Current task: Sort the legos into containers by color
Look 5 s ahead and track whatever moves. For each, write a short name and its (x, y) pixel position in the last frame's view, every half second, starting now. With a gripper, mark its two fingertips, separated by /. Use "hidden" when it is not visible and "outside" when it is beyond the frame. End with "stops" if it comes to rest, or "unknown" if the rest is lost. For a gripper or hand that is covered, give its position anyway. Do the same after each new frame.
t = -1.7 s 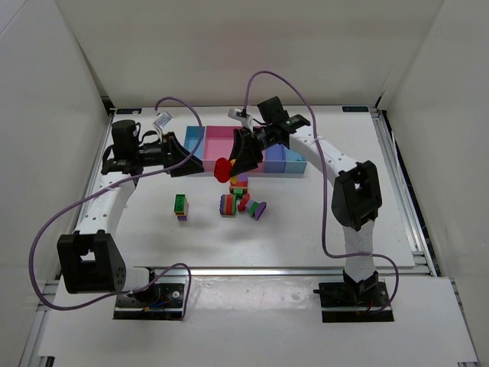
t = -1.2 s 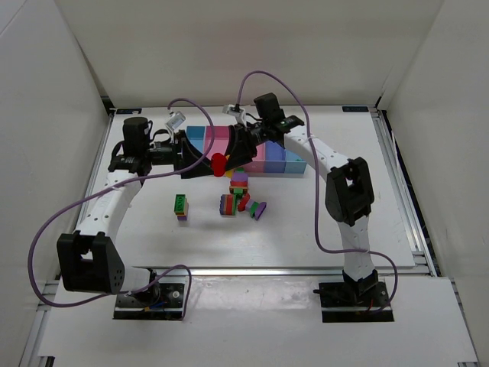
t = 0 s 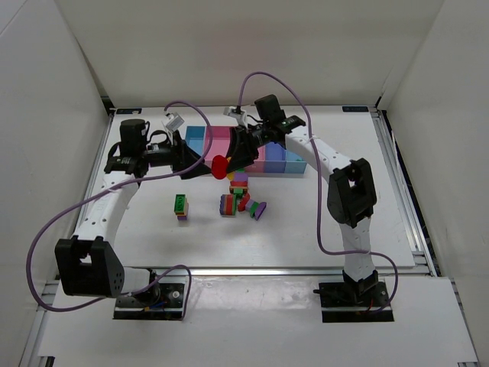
red rounded lego: (219, 167) (218, 164) (214, 169) (214, 168) (209, 164) (206, 160) (206, 152) (211, 146) (213, 142) (217, 145) (222, 156)
yellow lego brick: (229, 168) (228, 166) (224, 170) (224, 168) (227, 171) (235, 170) (250, 163) (262, 155) (267, 150) (268, 144) (267, 137)
robot's left gripper: (205, 160)/(211, 169) (208, 160)/(212, 167) (210, 160)/(213, 167) (212, 164)/(213, 167) (212, 164)/(213, 167) (196, 153)/(198, 156) (193, 145)/(197, 148) (205, 142)/(212, 144) (205, 135)/(212, 136) (213, 140)/(220, 141) (210, 139)/(224, 142)
robot's right gripper: (224, 171)/(221, 168) (222, 168)/(219, 165) (220, 171)/(216, 169) (219, 171)/(216, 168) (220, 171)/(216, 169) (233, 176)/(230, 173) (241, 171)/(241, 168) (257, 151)/(260, 148) (263, 146)/(268, 142) (264, 139)/(269, 136) (262, 132)/(267, 129)

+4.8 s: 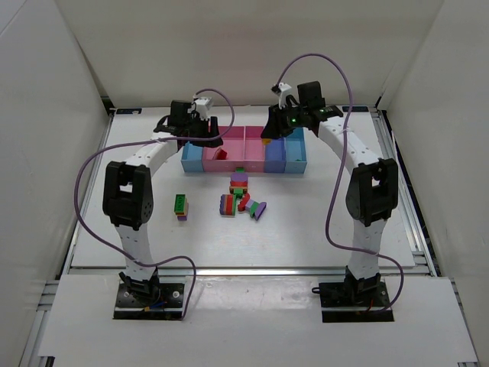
yellow lego brick: (266, 140) (267, 132) (274, 142) (264, 145) (246, 142) (227, 137) (203, 137) (190, 142) (192, 149) (193, 154) (193, 154)
robot's left gripper: (210, 140)/(223, 143) (200, 133)/(214, 133) (183, 120)/(201, 123) (175, 134)/(193, 135) (170, 137)/(188, 137) (154, 144)/(171, 140) (149, 147)/(166, 141) (147, 148)/(164, 143) (146, 148)/(163, 142) (147, 153)/(164, 147) (151, 188)/(167, 185)
robot's right gripper: (262, 135)/(267, 133) (263, 127)/(269, 125) (269, 138)/(276, 136) (263, 141)/(269, 139) (247, 145)/(253, 142) (227, 134)/(232, 132) (198, 136)/(203, 133) (188, 137)/(193, 133) (189, 144)/(195, 139) (191, 145)/(201, 137) (277, 100)/(290, 90)

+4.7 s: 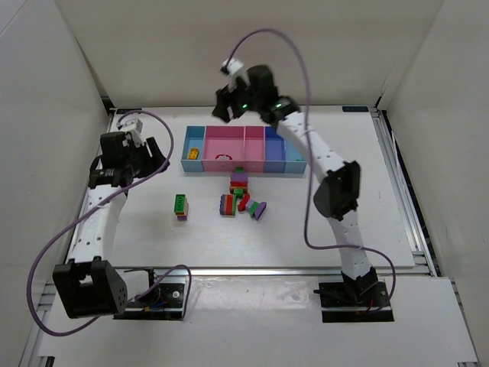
green lego brick: (180, 203) (180, 203) (180, 203) (180, 203) (180, 203) (180, 203) (180, 203) (180, 203) (180, 203) (185, 201) (196, 195)
orange patterned rounded lego: (182, 209) (182, 209) (182, 209) (182, 209) (182, 209) (182, 209) (182, 209) (182, 209) (182, 209) (188, 206) (203, 196)
purple lego brick: (183, 214) (183, 214) (183, 214) (183, 214) (183, 214) (183, 214) (183, 214) (183, 214) (183, 214) (190, 210) (208, 198)
robot's left gripper: (151, 166)/(167, 162) (154, 194)/(170, 190) (174, 197)/(190, 196) (173, 199)/(189, 198) (176, 202)/(188, 201) (174, 204)/(187, 203) (175, 201)/(188, 200) (173, 198)/(186, 198) (173, 200)/(187, 200) (177, 202)/(186, 202) (195, 191)/(202, 191)
robot's right gripper: (213, 114)/(224, 105) (278, 138)/(290, 129) (284, 143)/(295, 134) (286, 142)/(298, 134) (287, 141)/(299, 134) (287, 142)/(299, 135) (286, 142)/(298, 135) (286, 142)/(298, 135) (285, 143)/(297, 136) (285, 143)/(297, 136) (273, 154)/(281, 150)

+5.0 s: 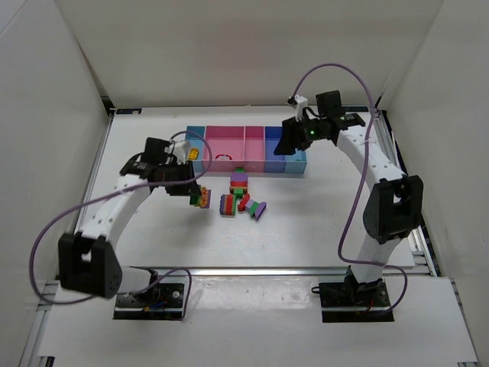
green lego brick: (195, 196) (208, 175) (214, 160) (215, 158) (216, 159) (210, 157) (200, 153) (214, 144) (259, 142) (287, 139) (295, 138)
orange patterned rounded lego: (202, 197) (216, 175) (223, 160) (223, 158) (225, 159) (230, 160) (250, 151) (270, 142) (302, 136) (317, 134) (320, 132)
purple lego brick: (207, 200) (225, 176) (234, 160) (235, 158) (237, 159) (242, 160) (261, 152) (280, 145) (310, 143) (323, 142) (326, 140)
robot's left gripper: (193, 193)/(201, 193) (212, 167)/(215, 167) (214, 157)/(216, 158) (215, 155)/(216, 156) (216, 155)/(218, 157) (208, 152)/(210, 154) (198, 151)/(201, 151) (208, 141)/(213, 141) (260, 139)/(264, 139) (291, 139)/(294, 140) (295, 133)/(299, 135)
robot's right gripper: (274, 152)/(284, 147) (256, 153)/(253, 148) (248, 163)/(242, 158) (239, 165)/(233, 160) (232, 164)/(229, 162) (239, 164)/(237, 163) (255, 158)/(254, 156) (271, 151)/(273, 149) (308, 143)/(313, 141) (318, 143)/(323, 141) (322, 140)/(327, 139)

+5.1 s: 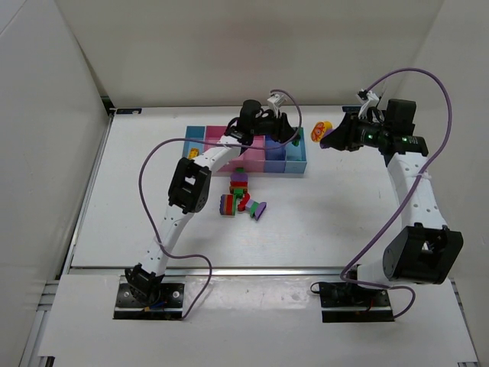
green lego brick: (296, 138) (293, 154) stops
orange patterned rounded lego: (321, 131) (320, 133) (299, 139) (261, 147) (256, 144) (252, 142) (252, 141) (249, 147) (240, 143) (210, 136) (191, 143)
purple lego brick: (326, 139) (325, 140) (308, 143) (274, 148) (268, 146) (264, 145) (264, 144) (285, 137) stops
robot's left gripper: (296, 134)/(301, 137) (291, 132)/(301, 137) (232, 100)/(234, 102) (239, 132)/(237, 134) (252, 136)/(248, 141) (252, 138)/(250, 140) (251, 138)/(250, 139) (248, 145)/(247, 146) (240, 142)/(240, 142) (207, 131)/(214, 131) (186, 139)/(194, 138)
robot's right gripper: (322, 140)/(327, 139) (322, 141)/(327, 140) (306, 147)/(307, 146) (269, 154)/(267, 151) (264, 149)/(262, 147) (259, 149)/(257, 147) (257, 148)/(256, 146) (277, 143)/(277, 141) (282, 143)/(284, 141) stops

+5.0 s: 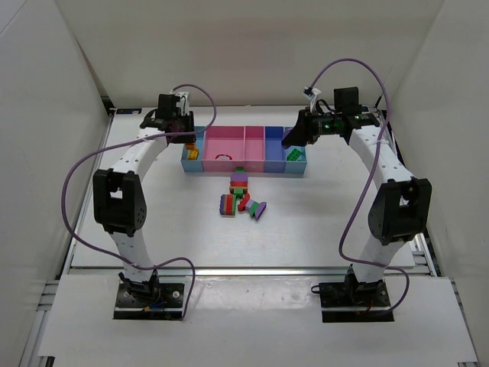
orange patterned rounded lego: (190, 143) (192, 153) (194, 154) stops
purple lego brick: (287, 139) (287, 138) (275, 142) (272, 148) (271, 150) (270, 149) (270, 149) (270, 149) hidden hidden (270, 149)
robot's left gripper: (186, 139)/(194, 139) (182, 142)/(198, 142) (170, 124)/(191, 119) (161, 140)/(176, 127) (169, 135)/(182, 125) (183, 142)/(196, 141) (178, 149)/(194, 147) (172, 153)/(190, 151) (169, 155)/(188, 153) stops
robot's right gripper: (282, 142)/(286, 140) (281, 141)/(285, 139) (269, 141)/(274, 138) (273, 148)/(278, 144) (269, 146)/(283, 138) (273, 155)/(280, 142) (261, 207)/(263, 196) (256, 200)/(261, 193) (250, 208)/(256, 199) (247, 204)/(255, 193) (246, 206)/(253, 196)

